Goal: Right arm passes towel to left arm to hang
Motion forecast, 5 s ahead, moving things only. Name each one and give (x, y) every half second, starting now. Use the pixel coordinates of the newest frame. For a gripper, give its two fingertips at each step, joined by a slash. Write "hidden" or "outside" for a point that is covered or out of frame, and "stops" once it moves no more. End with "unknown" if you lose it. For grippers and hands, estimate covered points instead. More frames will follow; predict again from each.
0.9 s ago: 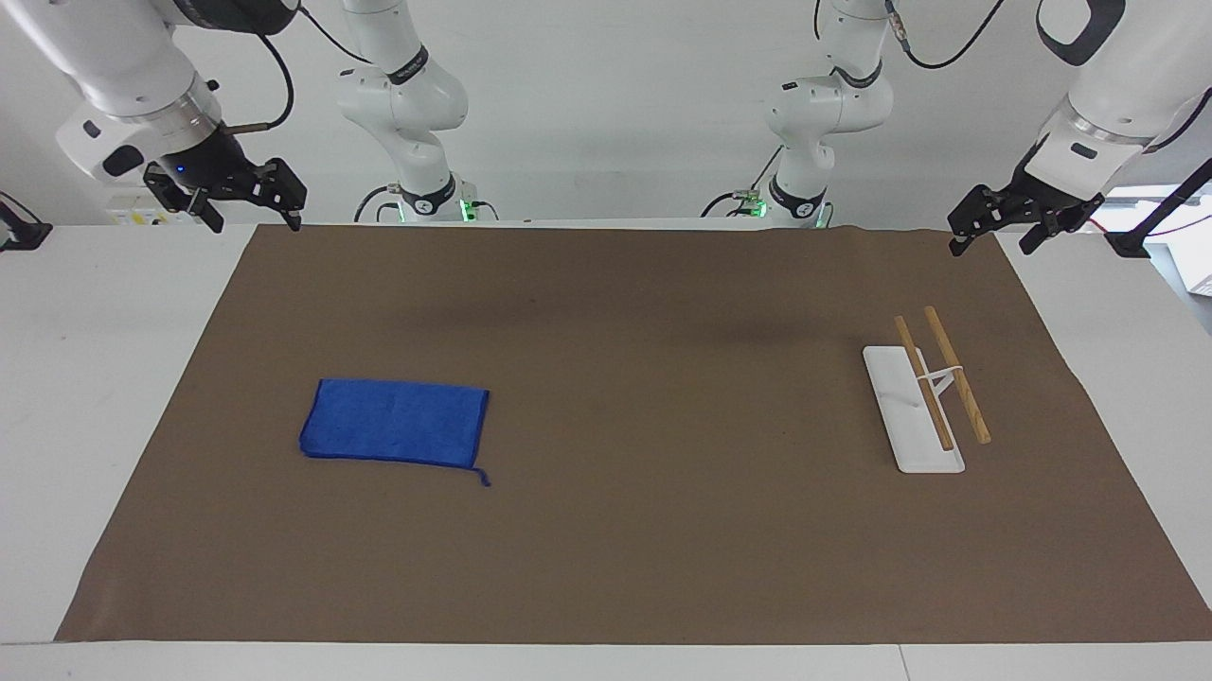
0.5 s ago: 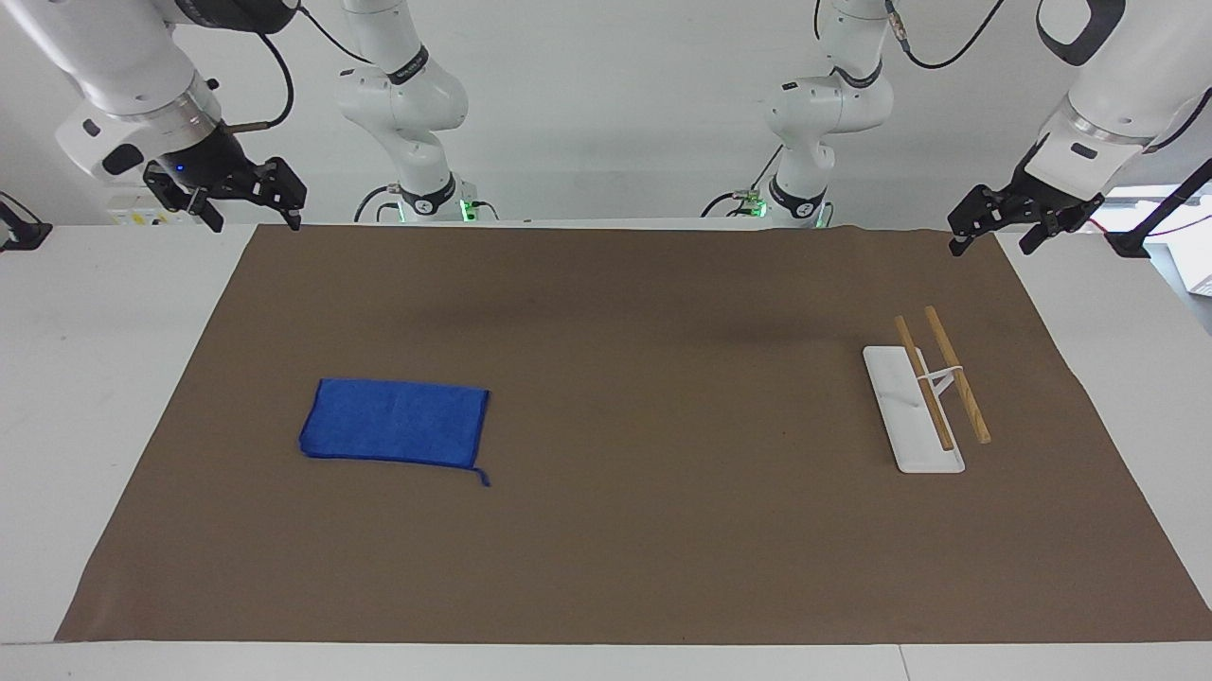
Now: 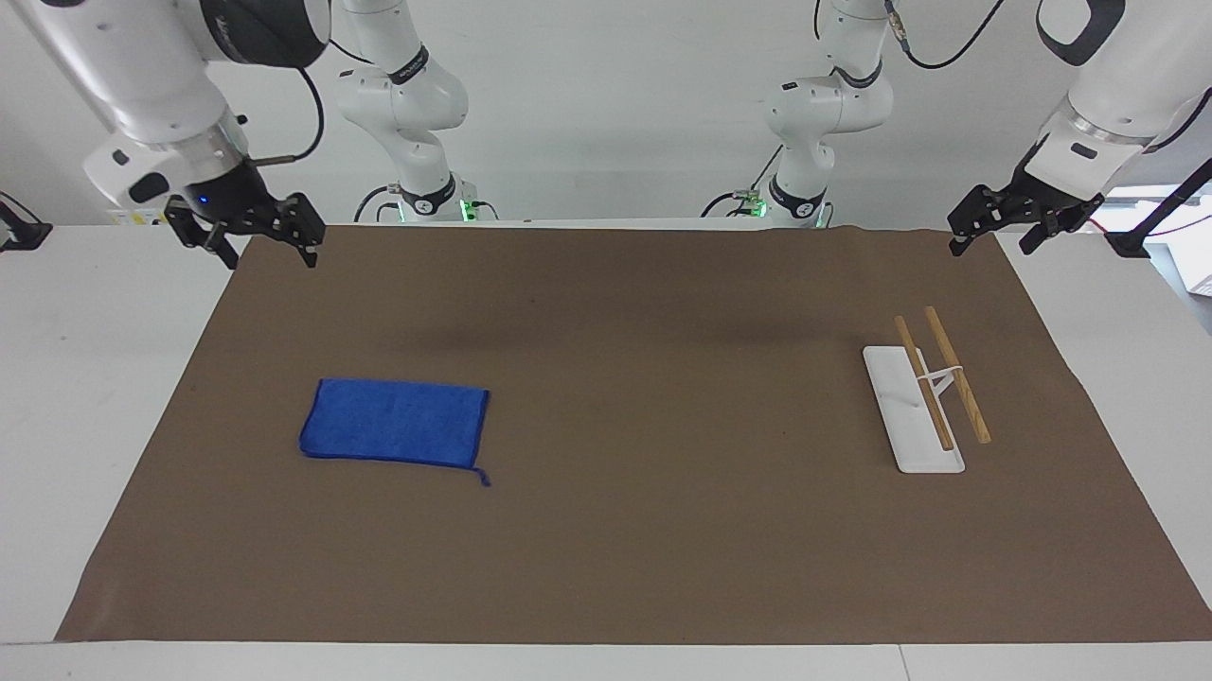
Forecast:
blue towel: (396, 422) (396, 422) (396, 422) (396, 422) (396, 422) (396, 423) (403, 420) (485, 372) (606, 329) (647, 312) (659, 307)
left gripper: (233, 267)/(312, 265) (312, 343)/(378, 340) (368, 398)/(419, 393) (373, 404)/(417, 399) (377, 405)/(414, 399) (386, 403)/(407, 399) (395, 394)/(404, 391) (474, 341)/(480, 334) (595, 300)/(599, 293) (642, 284)/(647, 275) (656, 281)/(662, 272)
right gripper: (954, 253)/(1026, 252) (954, 253)/(1026, 252) (954, 253)/(1026, 252) (954, 253)/(1026, 252) (954, 253)/(1026, 252) (954, 253)/(1026, 252) (953, 254)/(1022, 251) (896, 271)/(948, 254) (792, 306)/(789, 291) (731, 314)/(727, 299) (714, 313)/(711, 299)

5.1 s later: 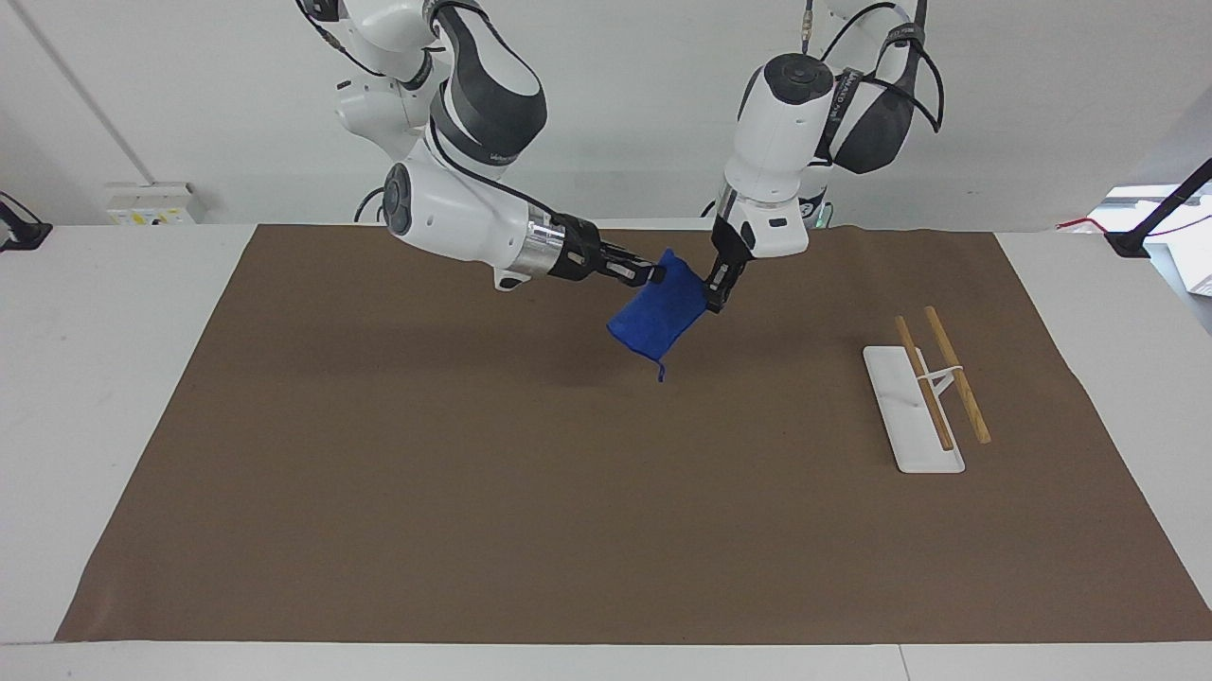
blue towel: (659, 306) (662, 307) (686, 338) (693, 340) (832, 350) (932, 389) (946, 394) (941, 387) stops
left gripper: (657, 282)/(663, 272) (657, 282)/(665, 273) (656, 293)/(668, 287) (546, 323)/(592, 327) (385, 301)/(456, 306) (260, 237)/(342, 240) (235, 220)/(319, 222) (238, 218)/(320, 222) (242, 215)/(322, 217) stops
right gripper: (714, 312)/(710, 299) (716, 310)/(712, 303) (716, 309)/(712, 303) (730, 299)/(724, 293) (853, 317)/(847, 311) (996, 351)/(989, 346) (1027, 357)/(1020, 353) (1011, 353)/(1003, 347) (1011, 351)/(1005, 341) (1002, 311)/(999, 292) (992, 263)/(989, 240)

